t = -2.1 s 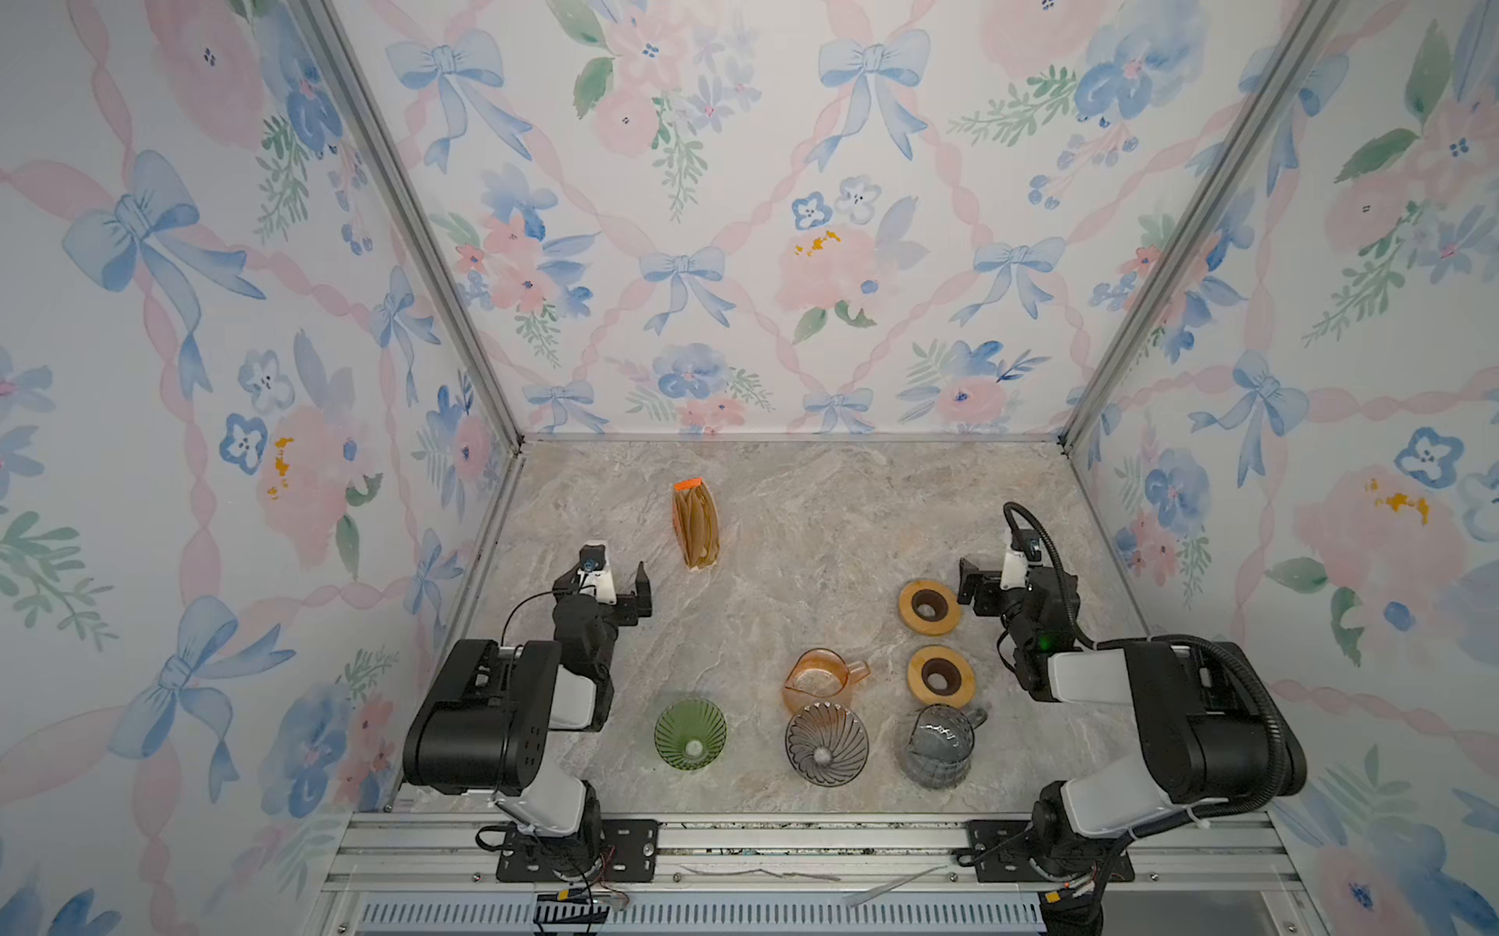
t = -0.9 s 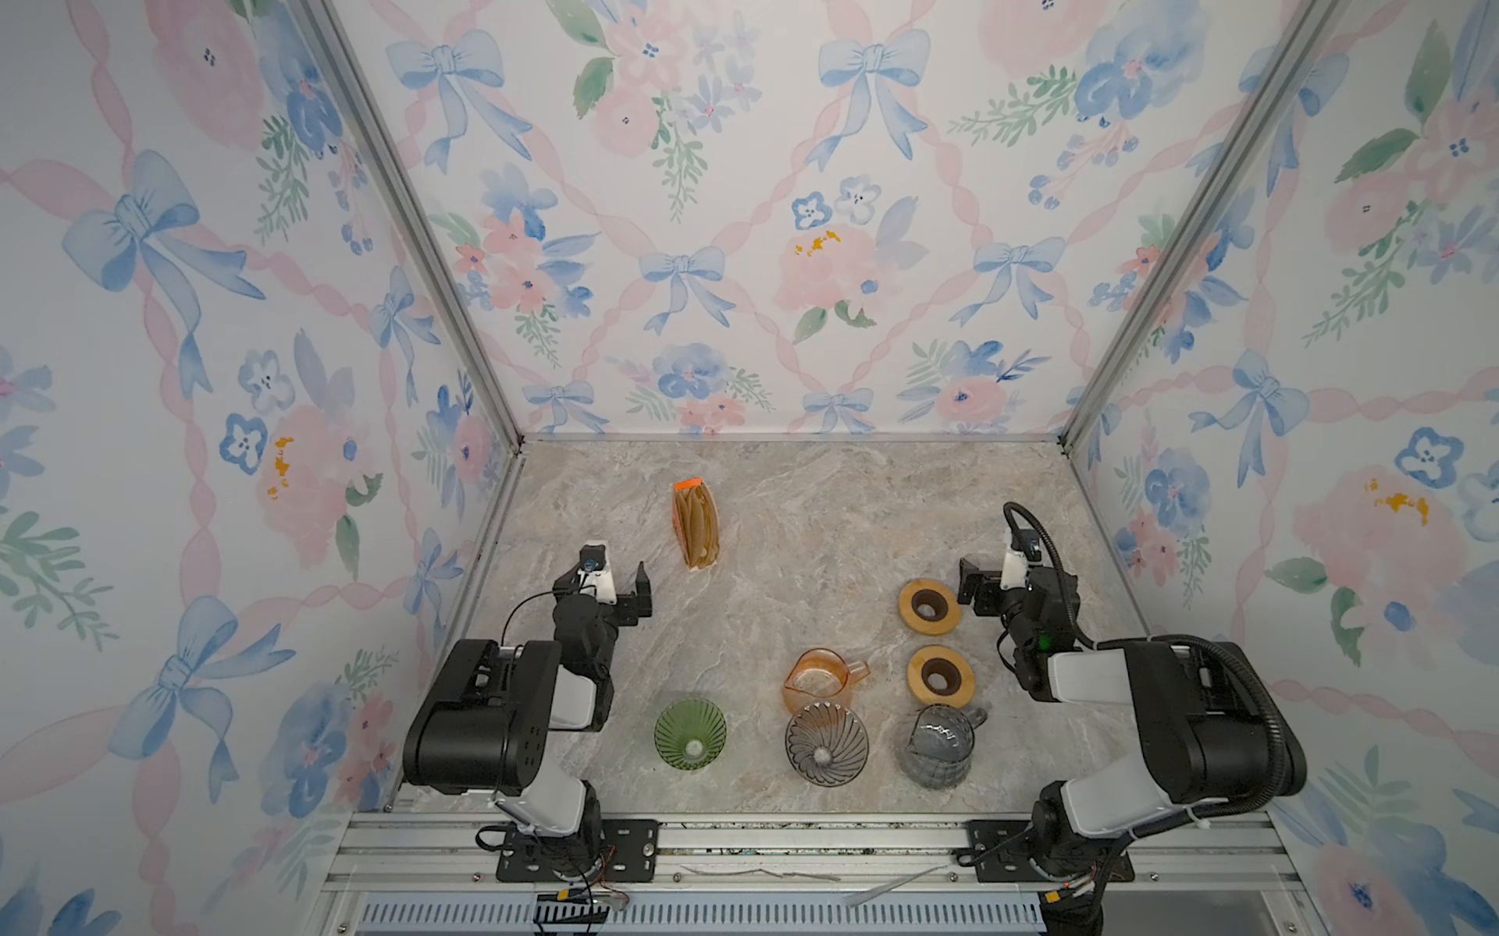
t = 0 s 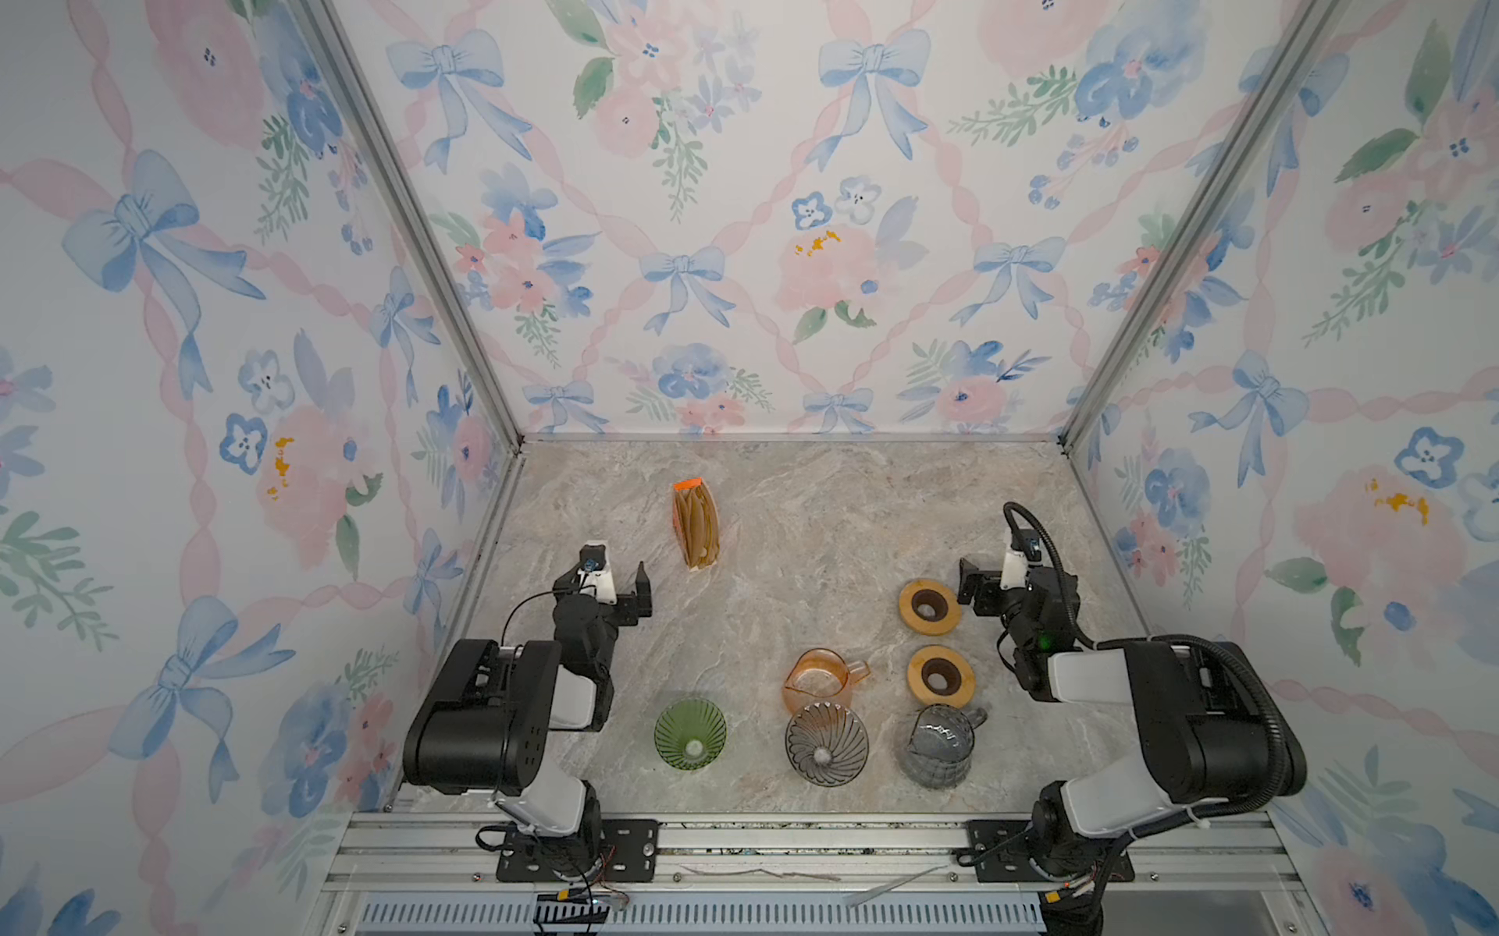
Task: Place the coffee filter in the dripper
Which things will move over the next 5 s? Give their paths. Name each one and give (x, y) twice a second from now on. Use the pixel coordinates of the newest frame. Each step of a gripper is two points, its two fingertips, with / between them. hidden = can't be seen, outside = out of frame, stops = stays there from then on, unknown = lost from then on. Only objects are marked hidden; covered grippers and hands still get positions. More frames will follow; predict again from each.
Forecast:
robot's left gripper: (585, 565)/(643, 566) (586, 565)/(645, 567) (584, 557)/(644, 558) (630, 515)/(692, 518) (701, 544)/(754, 556) (705, 562)/(753, 589) stops
robot's right gripper: (961, 562)/(1016, 563) (962, 561)/(1016, 562) (969, 549)/(1025, 550) (985, 499)/(1046, 506) (922, 569)/(975, 567) (854, 638)/(882, 622) (828, 659)/(847, 645) (825, 663)/(839, 652) (823, 665)/(835, 656) (827, 658)/(836, 651) (834, 644)/(840, 640)

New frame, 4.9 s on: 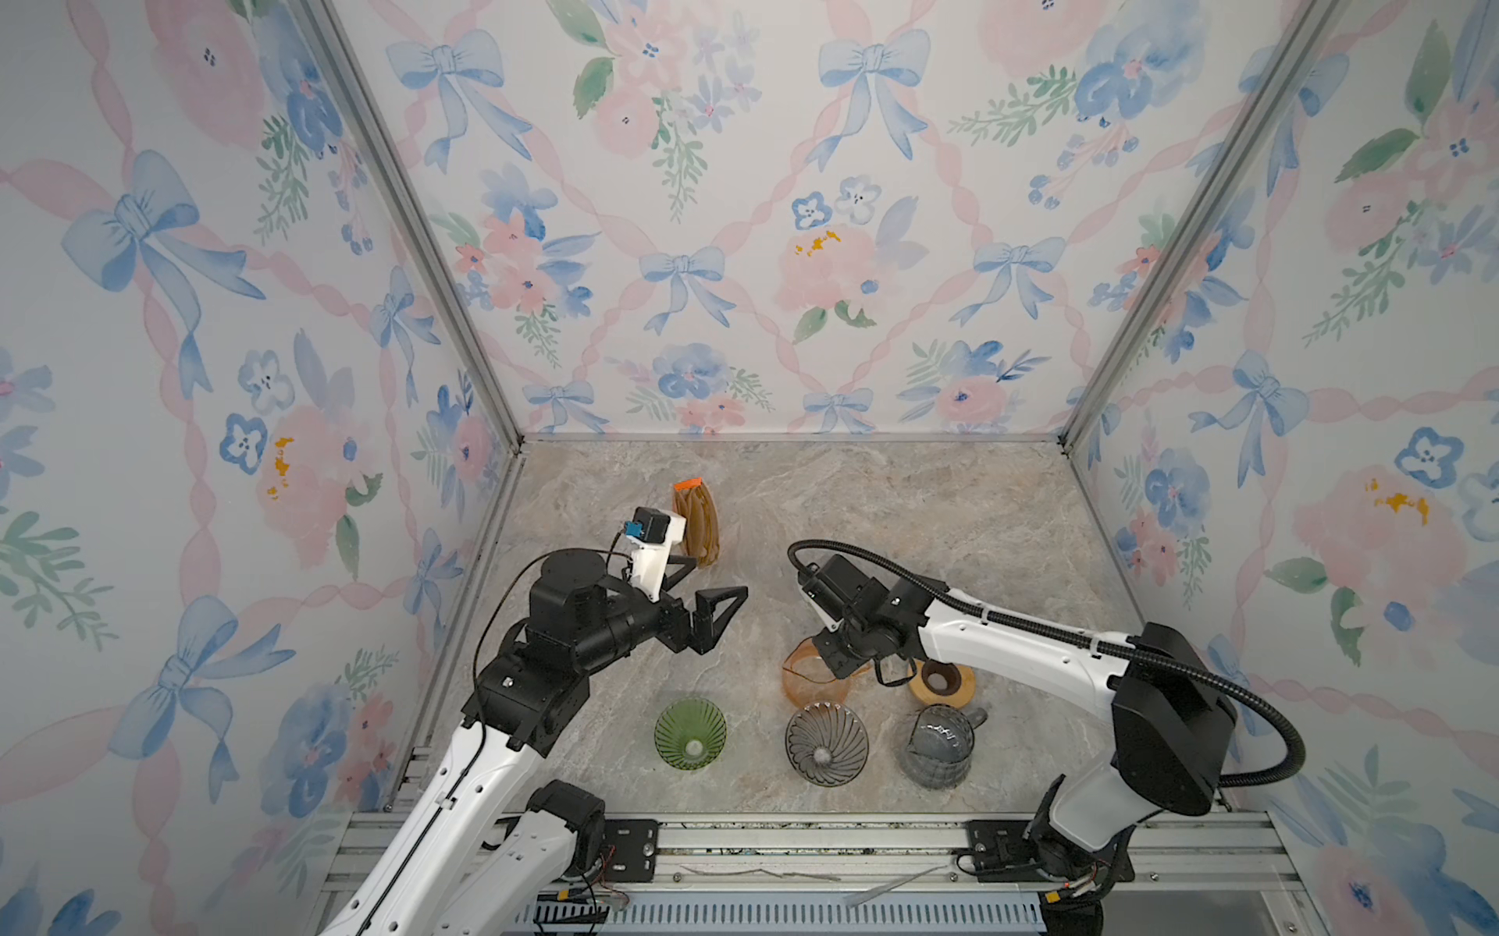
orange glass pitcher: (817, 669) (829, 652) (841, 637) (862, 629) stops
robot's left gripper: (697, 563)/(745, 591) (697, 562)/(745, 590) (696, 561)/(744, 589) (697, 561)/(745, 589) (697, 562)/(745, 589) (697, 561)/(745, 589) (697, 561)/(745, 589) (697, 561)/(745, 589) (699, 562)/(746, 590) (731, 560)/(776, 586) (769, 529)/(814, 553)
robot's right gripper: (832, 648)/(838, 644) (842, 631)/(846, 629) (855, 615)/(859, 613) (888, 612)/(892, 610) (892, 614)/(901, 612) (889, 615)/(896, 614) (887, 616)/(894, 614) (885, 616)/(892, 615) (883, 616)/(892, 614) (898, 607)/(919, 606) (944, 602)/(971, 614)

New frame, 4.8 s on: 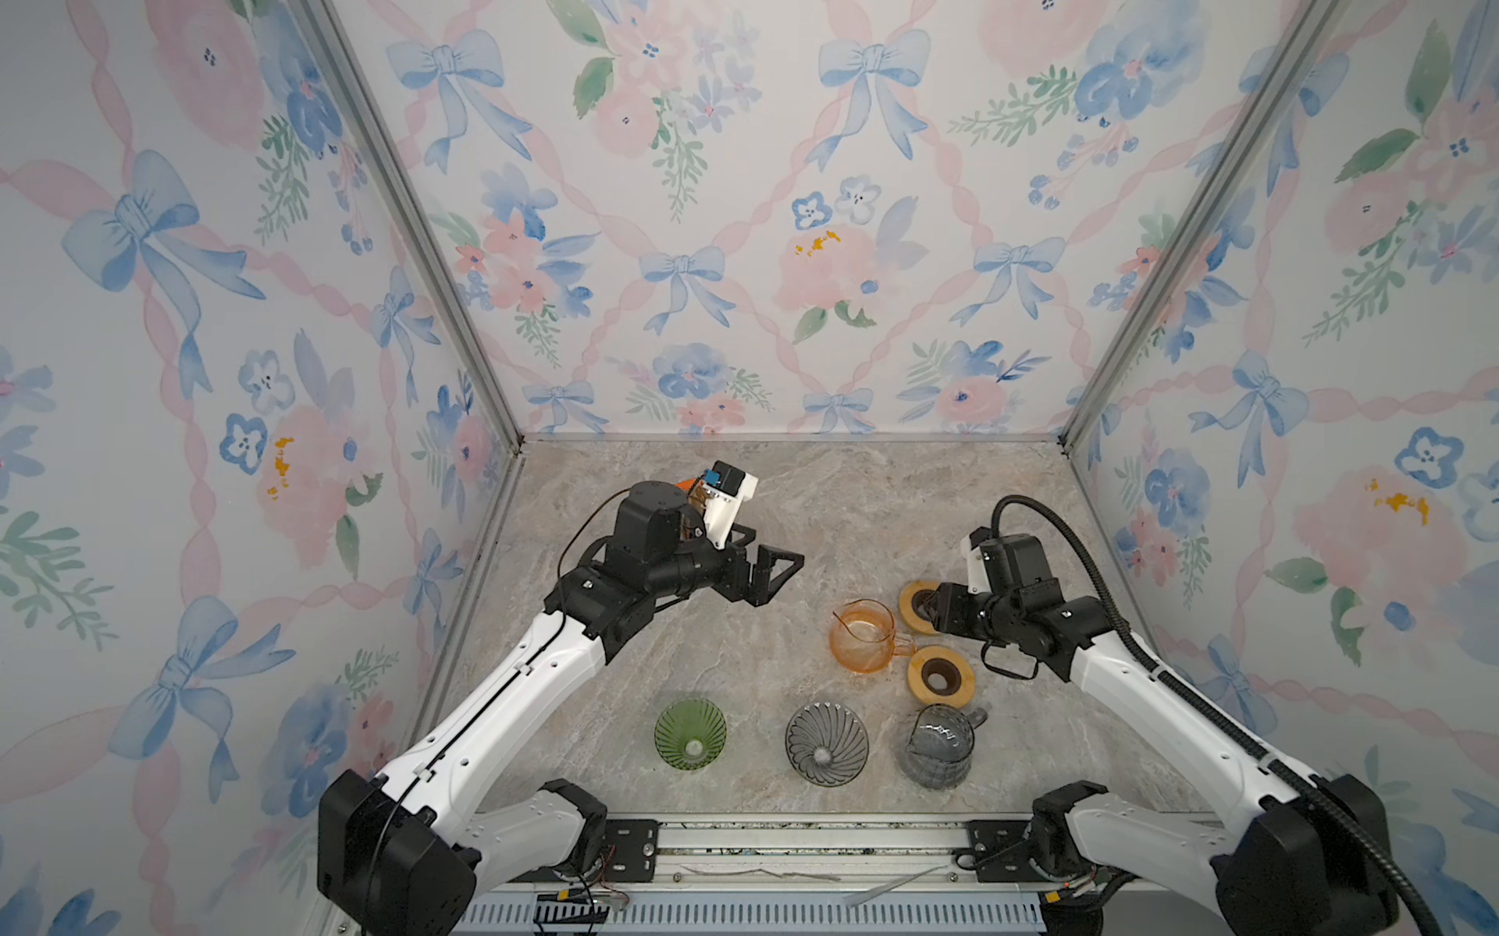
wooden ring holder: (928, 606) (928, 606) (928, 606) (928, 606) (929, 606) (939, 607) (948, 608) (956, 610) (955, 614) (956, 610) (956, 589)
robot's right gripper: (925, 605)/(952, 611) (962, 599)/(985, 617) (949, 607)/(967, 628) (942, 600)/(955, 617) (939, 604)/(949, 616) (940, 598)/(947, 605) (960, 587)/(967, 592) (953, 596)/(964, 597) (947, 600)/(962, 601) (951, 600)/(961, 601) (960, 575)/(970, 577)

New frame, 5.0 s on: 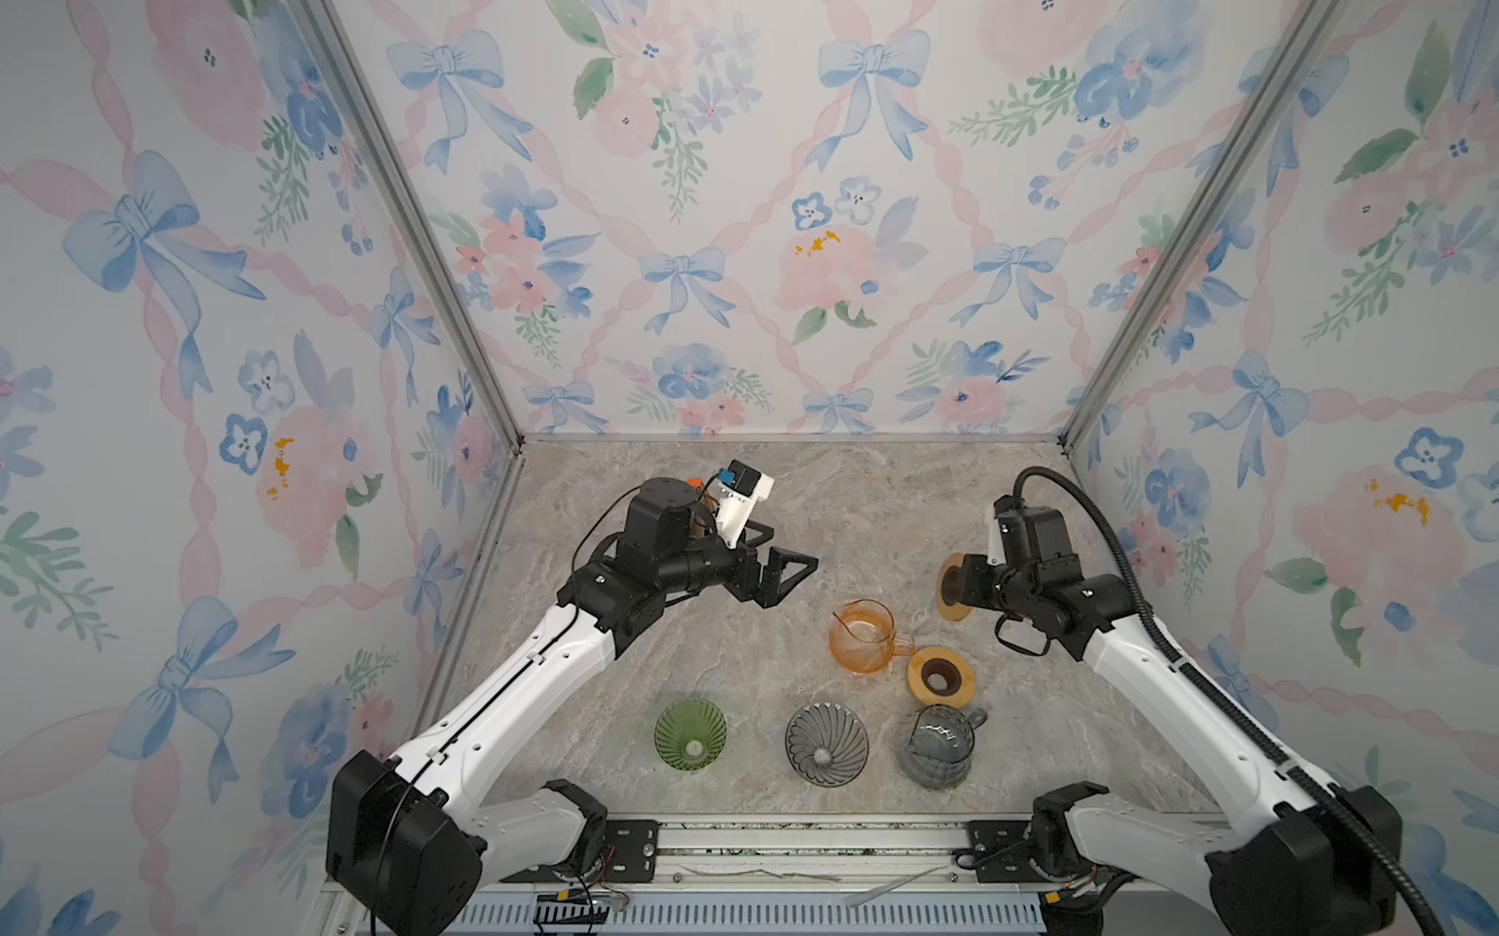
orange glass pitcher: (864, 636) (864, 636) (864, 638) (861, 642) (856, 649) (855, 653) (853, 653) (851, 653) (845, 655) (835, 659) (829, 662)
wooden ring holder: (956, 587) (918, 596) (887, 605) (868, 612) (866, 616) (869, 624) (869, 625) (867, 624) (862, 620) (860, 613) (859, 604)
robot's left gripper: (774, 534)/(815, 563) (775, 536)/(816, 566) (778, 545)/(820, 573) (784, 548)/(824, 579) (782, 548)/(824, 579) (788, 552)/(829, 585) (787, 556)/(829, 589) (788, 563)/(831, 595) (791, 567)/(834, 599) (793, 569)/(838, 600) (783, 616)/(835, 630)
robot's right gripper: (959, 574)/(969, 576) (931, 583)/(938, 587) (900, 595)/(906, 599) (882, 590)/(888, 595) (887, 599)/(893, 604) (892, 611)/(898, 616) stops

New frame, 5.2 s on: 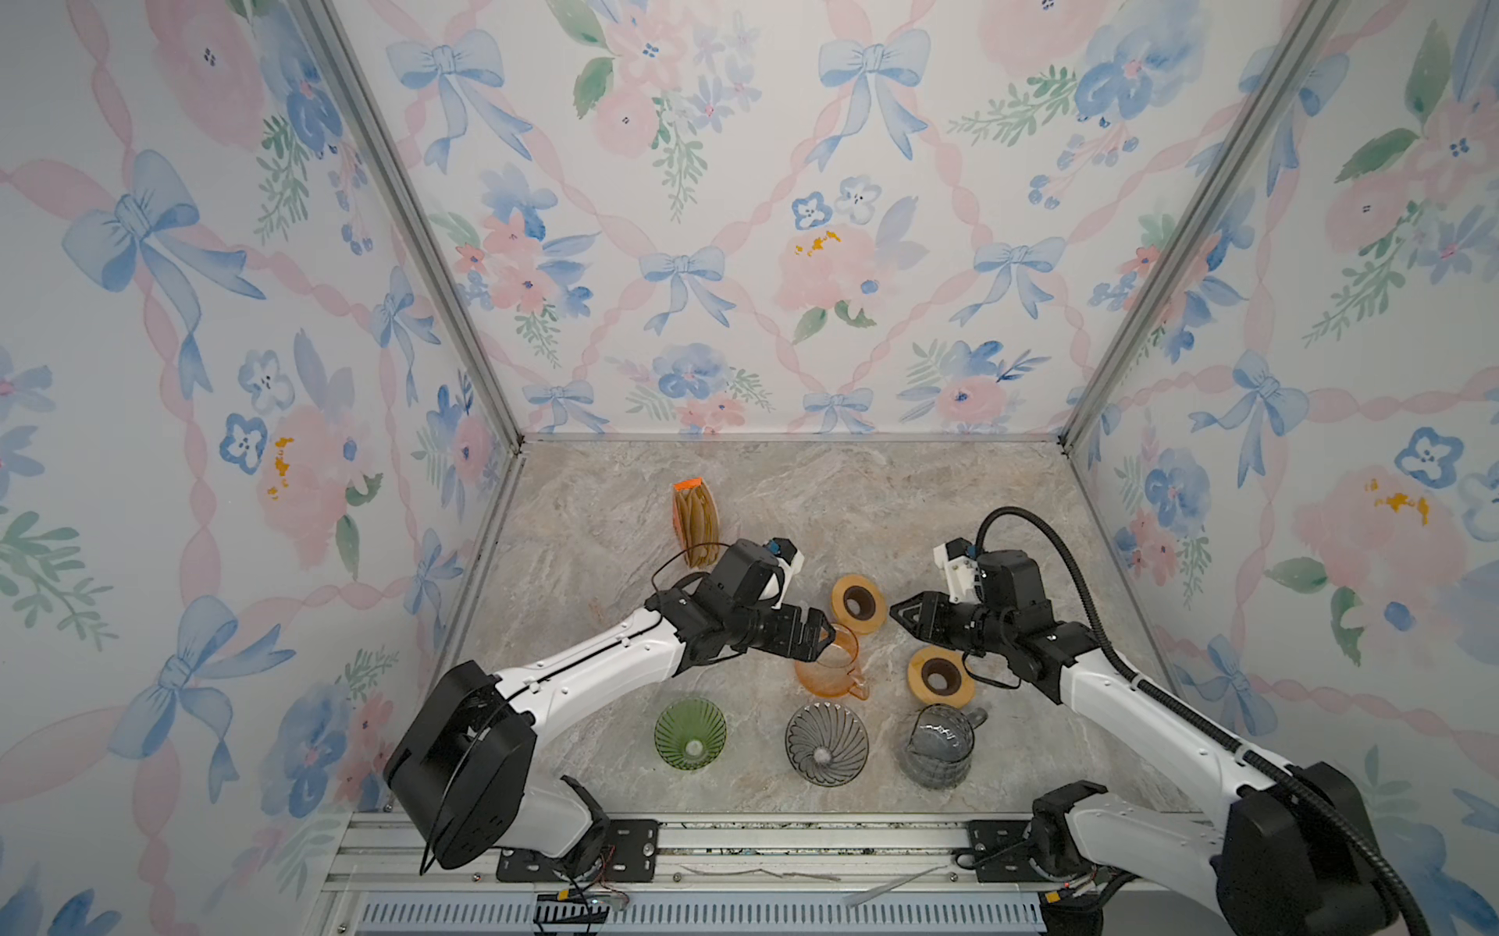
wooden ring holder: (857, 604) (855, 601) (852, 601) (852, 601) (852, 600) (850, 599) (848, 608) (847, 617) (840, 628) (831, 637) (830, 639)
robot's left gripper: (782, 624)/(834, 636) (803, 596)/(854, 606) (821, 588)/(871, 594) (819, 595)/(867, 595) (823, 600)/(870, 598) (823, 591)/(870, 588) (807, 581)/(855, 582) (788, 633)/(835, 634) (785, 646)/(828, 640) stops
robot's right gripper: (890, 612)/(903, 616) (897, 600)/(914, 609) (884, 604)/(901, 619) (867, 598)/(881, 612) (863, 595)/(871, 604) (871, 586)/(874, 589) (896, 566)/(900, 569) (887, 586)/(889, 588) (851, 618)/(853, 620) stops

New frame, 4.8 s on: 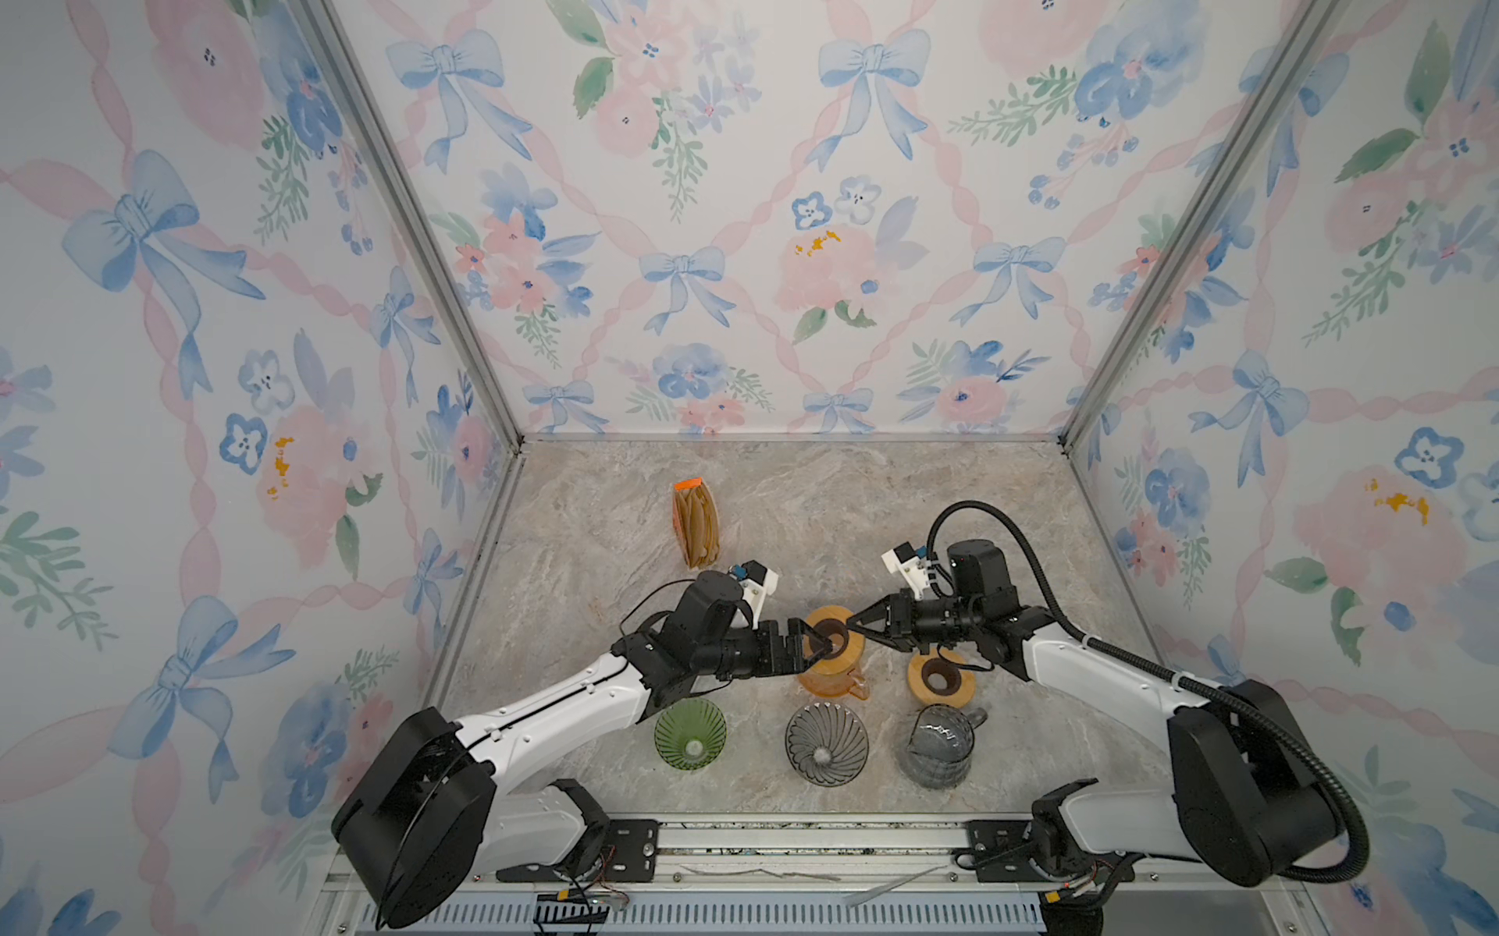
green ribbed dripper: (689, 732) (689, 732) (689, 732) (689, 732) (689, 732) (689, 732) (689, 732) (694, 732) (701, 732) (708, 730) (717, 718)
robot's left gripper: (787, 653)/(830, 647) (788, 656)/(832, 650) (784, 652)/(830, 650) (771, 641)/(819, 649) (722, 654)/(775, 664) (653, 685)/(701, 675) (652, 727)/(687, 714) (663, 735)/(684, 728) (670, 741)/(683, 737) (679, 740)/(685, 738) (686, 732)/(690, 731)
robot's right gripper: (847, 625)/(850, 628) (862, 616)/(872, 625) (881, 616)/(905, 619) (877, 639)/(908, 633) (855, 671)/(886, 657) (833, 668)/(865, 652) (832, 668)/(864, 652) (832, 668)/(864, 652) (830, 668)/(864, 651) (829, 667)/(863, 650) (832, 655)/(881, 637)

